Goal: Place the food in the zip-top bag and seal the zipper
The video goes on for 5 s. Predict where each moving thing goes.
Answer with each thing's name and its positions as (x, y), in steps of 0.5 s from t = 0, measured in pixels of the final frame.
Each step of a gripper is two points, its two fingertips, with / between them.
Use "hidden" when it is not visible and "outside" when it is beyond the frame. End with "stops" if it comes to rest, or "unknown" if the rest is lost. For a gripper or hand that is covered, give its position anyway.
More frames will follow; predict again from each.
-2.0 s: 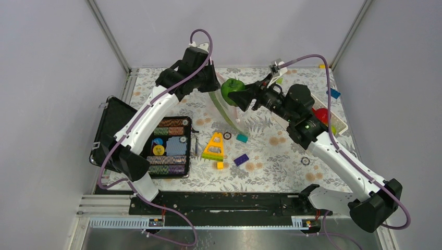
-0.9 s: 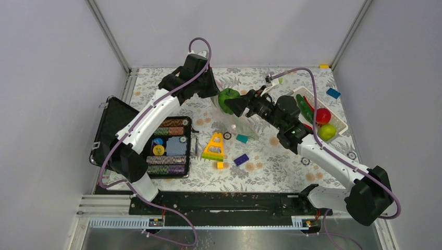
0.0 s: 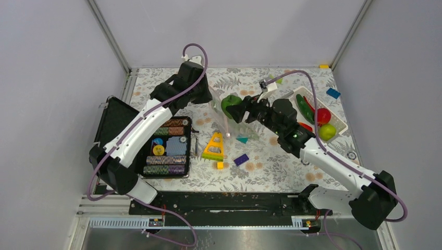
clear zip-top bag: (229, 116) (228, 115) (232, 116) (235, 116) (239, 115) (248, 113) (247, 121) (237, 124) (226, 112) (216, 101) (219, 105)
green bell pepper: (232, 106) (279, 110) (295, 111) hidden hidden hidden (292, 108) stops
long light-green vegetable: (233, 119) (231, 118) (234, 119) (237, 120) (240, 119) (250, 118) (251, 128) (244, 132) (227, 128) (204, 107) (214, 103)
teal block: (242, 139) (240, 140) (240, 141) (240, 141) (240, 141) (240, 141) (240, 141) (240, 141) (231, 145) (227, 148) (227, 148)
robot's left gripper: (211, 96)/(211, 96) (211, 89)/(212, 89) (222, 95)/(223, 95) (224, 94)/(225, 94) (220, 98)/(221, 98) (217, 103)/(218, 102) (217, 117)/(217, 117) (215, 116)/(215, 116) (210, 109)/(211, 109) (218, 69)/(218, 69) (237, 99)/(238, 99)
robot's right gripper: (228, 107)/(240, 103) (293, 100)/(307, 107) (289, 105)/(307, 112) (237, 104)/(254, 96) (241, 102)/(241, 102) (268, 85)/(268, 85) (250, 101)/(257, 98) (253, 91)/(273, 86) (287, 95)/(306, 99) (292, 100)/(312, 105) (289, 102)/(309, 109)

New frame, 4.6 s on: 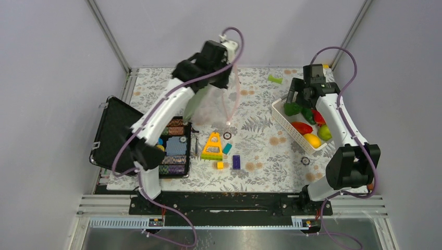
clear zip-top bag: (214, 99) (221, 107) (222, 103) (218, 110) (217, 106) stops
green bell pepper: (292, 108) (292, 108) (291, 108) (291, 109) (297, 108) (255, 104) (220, 113) (223, 113) (226, 109) (229, 110) (229, 111)
long light-green vegetable: (197, 100) (220, 104) (224, 102) (219, 108) (216, 106) (215, 106) (214, 106) (212, 106) stops
robot's left gripper: (227, 82)/(228, 82) (236, 95)/(237, 95) (231, 88)/(232, 88) (227, 94)/(227, 94) stops
robot's right gripper: (291, 102)/(311, 108) (289, 99)/(307, 107) (287, 100)/(302, 110) (290, 101)/(303, 111) (299, 102)/(308, 108) (258, 97)/(265, 99) (222, 108)/(228, 106) (224, 107)/(232, 106) (229, 105)/(238, 104) stops

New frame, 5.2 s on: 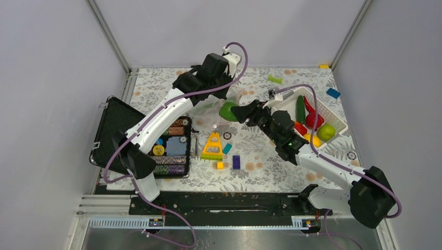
clear zip-top bag: (215, 106) (215, 106) (215, 107) (216, 108) (219, 107) (220, 109) (223, 107) (227, 102) (227, 101) stops
green bell pepper: (229, 112) (225, 111) (228, 111) (233, 112) (224, 108) (231, 107) (229, 110) (221, 116) (216, 121) (212, 122) (210, 123)
long light-green vegetable: (211, 104) (211, 104) (211, 104) (211, 105) (212, 106) (215, 106) (220, 104) (226, 100) stops
robot's left gripper: (226, 90)/(226, 90) (226, 90)/(226, 91) (226, 90)/(226, 91) (226, 90)/(227, 90) (231, 93)/(231, 93) (230, 91)/(230, 91) (223, 84)/(223, 84) (217, 74)/(217, 75) (220, 79)/(221, 80) stops
robot's right gripper: (233, 107)/(240, 107) (230, 107)/(236, 106) (232, 106)/(239, 107) (238, 107)/(245, 110) (225, 102)/(234, 103) (229, 101)/(239, 104) (231, 105)/(251, 108) (247, 96)/(266, 99) (289, 106)/(306, 116) (288, 119)/(303, 130) (287, 115)/(301, 126)

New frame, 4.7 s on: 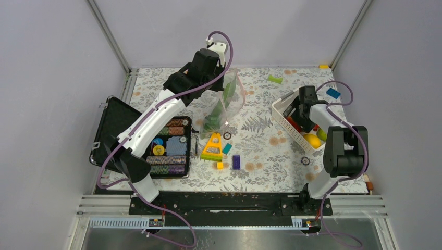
dark green cucumber: (300, 110) (300, 110) (300, 110) (300, 110) (299, 111) (299, 111) (299, 111) (303, 110) (303, 98) (260, 90) (233, 89)
robot's right gripper: (287, 118)/(301, 129) (287, 115)/(302, 126) (287, 118)/(304, 123) (285, 119)/(303, 119) (289, 112)/(307, 113) (287, 116)/(304, 115) (294, 116)/(303, 116) (299, 112)/(309, 113) (303, 103)/(313, 105) (250, 101)/(257, 98) (219, 97)/(228, 95)

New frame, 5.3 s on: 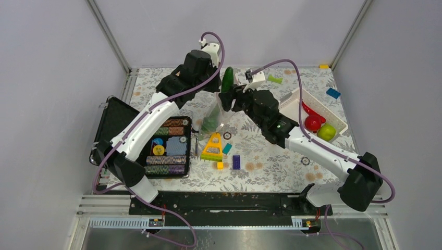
dark green cucumber: (227, 88) (223, 101) (222, 103) stops
round red tomato: (312, 124) (312, 124) (312, 124) (312, 124) (313, 124) (313, 122) (304, 99) (246, 100) (230, 95) (227, 99) (220, 116)
robot's right gripper: (219, 94)/(232, 91) (220, 98)/(240, 94) (294, 101)/(315, 109) (306, 123)/(324, 130) (305, 121)/(322, 129) (307, 122)/(321, 128) (299, 100)/(312, 106) (235, 110)/(243, 103) (227, 103)/(238, 98) (224, 101)/(241, 97) (230, 103)/(249, 98)

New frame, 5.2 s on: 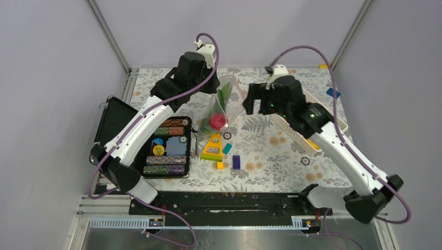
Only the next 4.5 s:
yellow lemon: (313, 142) (313, 142) (313, 141) (311, 140) (310, 139) (314, 132) (286, 117) (247, 104) (235, 101) (231, 100)
robot's right gripper: (244, 103)/(264, 100) (306, 121)/(324, 134) (306, 130)/(322, 142) (305, 132)/(320, 144) (303, 135)/(317, 145) (308, 125)/(322, 136) (282, 105)/(297, 111) (230, 99)/(245, 96) (224, 90)/(241, 90) (218, 89)/(238, 90)

